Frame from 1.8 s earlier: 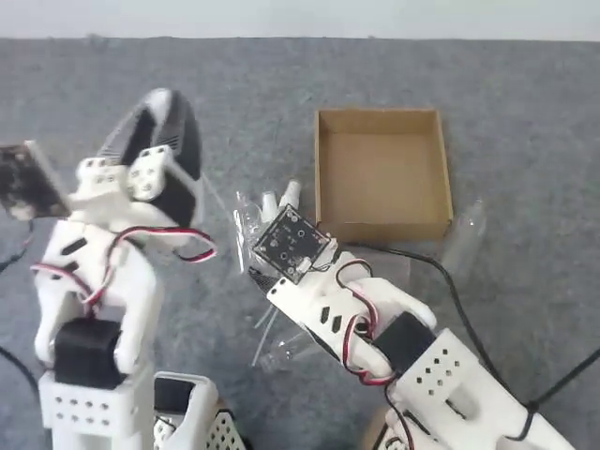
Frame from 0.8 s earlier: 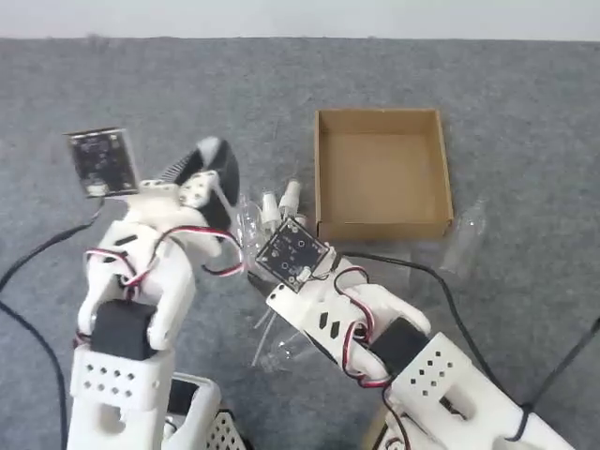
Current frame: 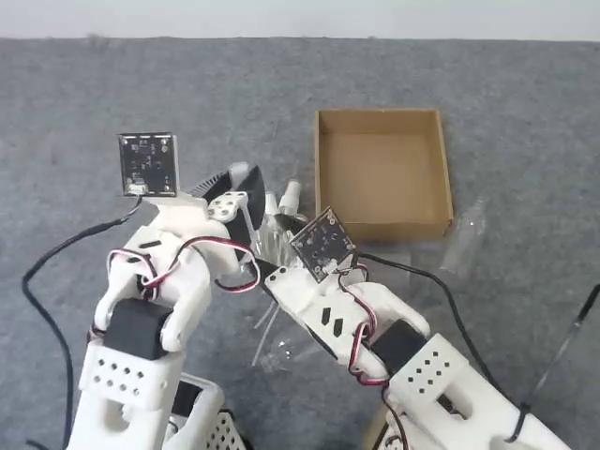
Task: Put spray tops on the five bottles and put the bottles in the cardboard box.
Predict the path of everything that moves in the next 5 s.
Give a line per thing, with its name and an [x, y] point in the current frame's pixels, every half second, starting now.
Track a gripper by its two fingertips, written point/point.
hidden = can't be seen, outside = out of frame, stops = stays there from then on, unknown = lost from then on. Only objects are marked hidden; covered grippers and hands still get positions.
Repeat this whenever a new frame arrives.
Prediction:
clear plastic bottle: [277, 250] [277, 252] [277, 252] [278, 253] [293, 234] [293, 197] [284, 176] [297, 182] [331, 151] [348, 120] [342, 120]
white spray top with tube: [248, 193] [247, 206] [248, 206] [250, 209] [275, 189] [278, 147] [267, 126] [286, 138] [329, 108] [350, 76] [343, 80]
left gripper: [229, 171]/[257, 165] [202, 137]/[230, 137] [191, 144]/[220, 142] [217, 160]/[239, 160] [206, 176]/[232, 176] [215, 199]/[253, 206] [241, 214]/[286, 232] [243, 213]/[288, 231] [243, 216]/[265, 223] [243, 218]/[249, 218] [243, 218]/[249, 218]
right gripper: [243, 251]/[275, 215] [242, 250]/[277, 218] [242, 250]/[277, 218] [243, 252]/[277, 220] [261, 228]/[300, 200] [262, 188]/[303, 163] [251, 169]/[292, 144] [262, 177]/[306, 152] [301, 137]/[346, 123] [324, 101]/[365, 96] [321, 105]/[359, 100]

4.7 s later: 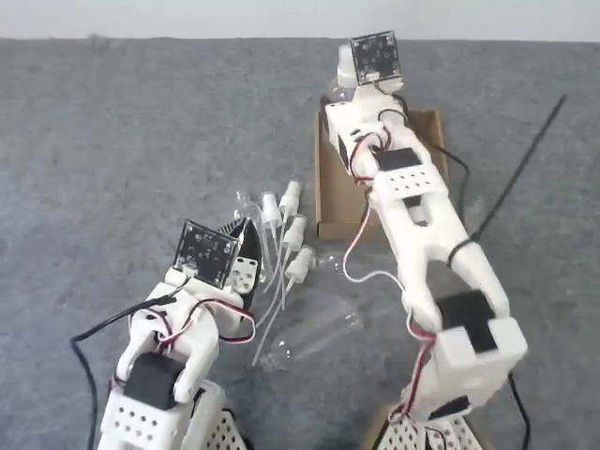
clear plastic bottle: [346, 114] [342, 122] [343, 124] stops
white spray top with tube: [348, 71] [343, 82] [344, 85] [347, 88] [351, 91] [352, 93] [345, 90] stops
right gripper: [323, 97]/[363, 92] [321, 107]/[359, 103] [322, 111]/[361, 106] [321, 111]/[364, 105] [320, 111]/[366, 107] [320, 113]/[367, 109] [322, 95]/[367, 90] [329, 91]/[376, 86] [343, 100]/[391, 93] [389, 152]/[438, 147] [440, 194]/[488, 197]

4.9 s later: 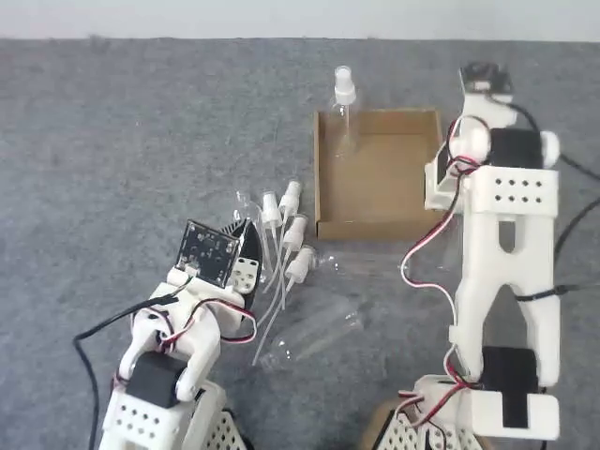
clear plastic bottle: [464, 239] [464, 239] [471, 240] [485, 236] [500, 231] [494, 235] hidden hidden hidden hidden hidden
left gripper: [244, 219]/[250, 219] [244, 219]/[250, 219] [244, 219]/[250, 219] [244, 219]/[250, 219] [244, 219]/[250, 219] [244, 219]/[250, 219] [244, 219]/[250, 219] [244, 219]/[250, 219] [235, 221]/[242, 221] [202, 228]/[209, 229] [202, 229]/[209, 230]
right gripper: [441, 188]/[489, 189] [439, 222]/[484, 228] [453, 235]/[491, 244] [469, 230]/[503, 242] [485, 222]/[517, 234] [478, 232]/[511, 238] [502, 248]/[535, 255] [502, 270]/[534, 255] [501, 270]/[534, 255] [501, 261]/[535, 246] [502, 256]/[535, 241]

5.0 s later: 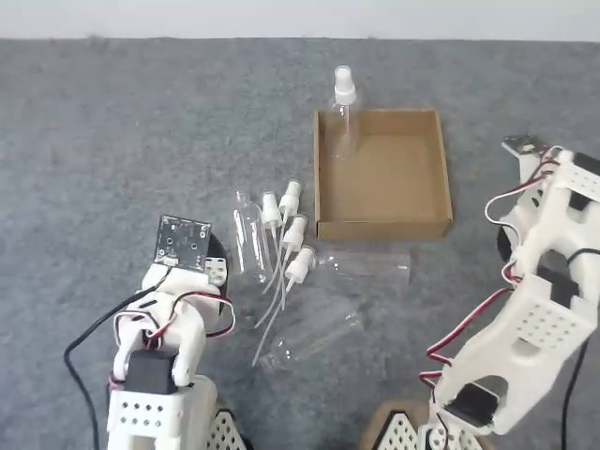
white spray top with tube: [273, 223] [273, 223] [273, 223] [273, 223] [273, 223] [273, 223] [273, 223] [271, 224] [260, 225] [252, 217] [238, 192]
clear plastic bottle: [250, 237] [250, 237] [250, 237] [250, 237] [250, 238] [248, 239] hidden [178, 248] [176, 249] [176, 249] hidden
left gripper: [202, 229]/[209, 230] [202, 229]/[209, 230] [194, 218]/[202, 218] [219, 207]/[247, 214] [218, 223]/[257, 229] [225, 234]/[262, 239] [214, 226]/[250, 231] [239, 211]/[276, 217] [250, 209]/[274, 212] [246, 197]/[267, 200] [230, 167]/[253, 167]
right gripper: [502, 256]/[535, 241] [500, 261]/[533, 246] [509, 265]/[544, 250] [516, 265]/[550, 250] [514, 264]/[549, 249] [514, 264]/[548, 249] [514, 264]/[548, 249] [514, 264]/[548, 249] [514, 264]/[549, 249] [518, 256]/[553, 240] [518, 224]/[555, 206]

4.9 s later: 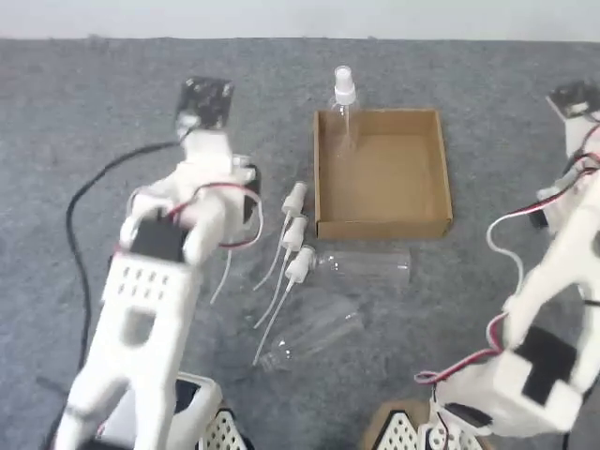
clear plastic bottle: hidden hidden hidden [352, 249] [331, 255] [305, 259] [257, 259] stops
white spray top with tube: [239, 191] [232, 194] [224, 197] [213, 196] [187, 178] [161, 157] [132, 124] [134, 127] [190, 132] [173, 123] [185, 127]
clear plastic bottle: [312, 336] [312, 336] [312, 336] [310, 336] [299, 339] [291, 341] stops
left gripper: [232, 166]/[255, 166] [224, 171]/[247, 171] [215, 176]/[240, 176] [203, 177]/[228, 176] [175, 159]/[201, 155] [144, 139]/[173, 130] [100, 105]/[138, 94] [106, 108]/[143, 98] [168, 111]/[201, 106] [144, 102]/[183, 95] [161, 106]/[197, 100]
right gripper: [532, 222]/[569, 204] [461, 230]/[498, 211] [389, 238]/[426, 218] [326, 245]/[364, 223] [304, 251]/[340, 225] [274, 256]/[307, 226] [216, 258]/[247, 220] stops

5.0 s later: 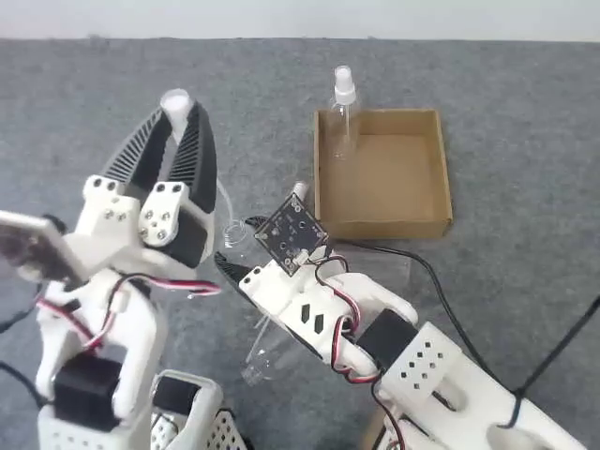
clear plastic bottle: [257, 257] [266, 248] [275, 239] [280, 238] [280, 240] [281, 241] [282, 241] [284, 237] [287, 217] [291, 196] [300, 201]
white spray top with tube: [185, 127] [213, 144] [242, 160] [260, 184] [266, 198] [268, 202] [269, 201] [270, 194] [273, 170] [276, 145] [295, 156]
left gripper: [161, 106]/[197, 100] [192, 122]/[225, 120] [223, 139]/[253, 139] [240, 150]/[276, 157] [219, 139]/[255, 145] [219, 140]/[251, 144] [210, 151]/[247, 155] [187, 161]/[233, 165] [211, 182]/[260, 196] [236, 204]/[287, 228] [243, 208]/[294, 234]
right gripper: [215, 253]/[246, 220] [228, 243]/[259, 209] [241, 234]/[272, 198] [248, 232]/[280, 196] [248, 231]/[281, 199] [249, 232]/[282, 200] [250, 231]/[283, 199] [251, 223]/[286, 195] [255, 202]/[292, 177] [259, 180]/[299, 158] [269, 182]/[311, 158]

